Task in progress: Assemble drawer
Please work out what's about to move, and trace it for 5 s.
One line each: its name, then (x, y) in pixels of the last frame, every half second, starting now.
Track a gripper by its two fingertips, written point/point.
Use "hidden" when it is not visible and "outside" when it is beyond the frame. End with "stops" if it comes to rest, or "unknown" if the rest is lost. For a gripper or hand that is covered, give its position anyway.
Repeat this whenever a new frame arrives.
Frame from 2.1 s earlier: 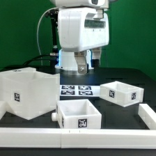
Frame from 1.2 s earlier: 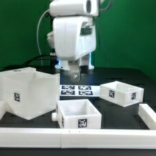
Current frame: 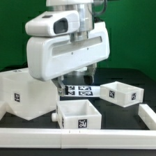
white drawer with round knob: (78, 116) (78, 116) (78, 116) (78, 116) (78, 116) (74, 115) (68, 114) (64, 114) (56, 114) (50, 116) (49, 116)
gripper: (65, 95)/(86, 85) (49, 111)/(74, 102) (48, 115)/(72, 106) (43, 128)/(69, 118) (43, 128)/(69, 119) (46, 127)/(67, 119) (56, 124)/(58, 123) (54, 123)/(55, 123) (39, 123)/(40, 123) (33, 126)/(39, 124) (23, 116)/(50, 109)

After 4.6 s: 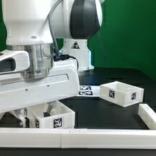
gripper: (30, 127)/(42, 123) (21, 108)/(51, 102) (23, 93)/(53, 88) (6, 72)/(36, 70) (0, 63)/(30, 62) outside/(20, 65) outside/(21, 67) outside/(16, 72) outside/(11, 73) outside/(19, 74) outside/(13, 80)

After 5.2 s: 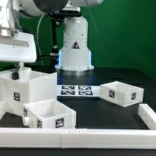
large white drawer housing: (26, 92) (26, 92) (27, 92) (31, 89) (39, 82) (47, 75) (56, 69) (61, 68) (71, 68) (82, 66) (88, 65)
gripper: outside/(13, 81) outside/(17, 89) outside/(14, 90) (6, 91)/(7, 91) (10, 88)/(12, 88) (29, 67)/(30, 67) (33, 66)/(34, 66) (36, 63)/(38, 63) (51, 62)/(52, 62) (57, 63)/(58, 63) (68, 65)/(69, 65)

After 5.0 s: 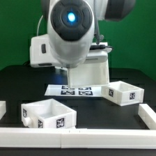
large white drawer housing: (88, 65) (88, 69) (87, 76) (88, 79) (87, 83) (88, 85) (89, 85) stops
gripper: (68, 65)/(69, 65) (66, 70)/(67, 69) (66, 71)/(68, 71) (67, 77)/(68, 77) (68, 80)/(69, 80) (63, 82)/(70, 82) (56, 84)/(79, 83) (58, 85)/(83, 84) (59, 68)/(86, 65) (58, 60)/(83, 58) (52, 72)/(77, 72)

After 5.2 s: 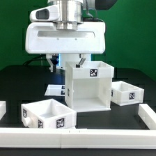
large white drawer housing: (89, 86) (85, 87) (109, 88) (111, 93) (112, 98) (114, 103) (131, 105) (131, 105) (132, 105) (134, 105) (134, 105)
gripper: (55, 72)/(76, 72) (65, 72)/(67, 72) (80, 72)/(81, 72) (84, 74)/(84, 74) (85, 74)/(85, 74) (95, 78)/(95, 78) (109, 79)/(109, 79) (109, 79)/(109, 79) (112, 79)/(112, 79) (111, 79)/(114, 80) (108, 66)/(117, 64)

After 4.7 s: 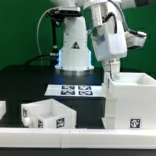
gripper: (110, 79)/(116, 80) (97, 62)/(110, 59) (73, 62)/(88, 59) (49, 73)/(73, 69) (43, 81)/(72, 78) (43, 93)/(69, 88) (43, 94)/(61, 89) (43, 96)/(46, 89) (37, 106)/(30, 97) (36, 118)/(22, 107) (31, 115)/(25, 110)

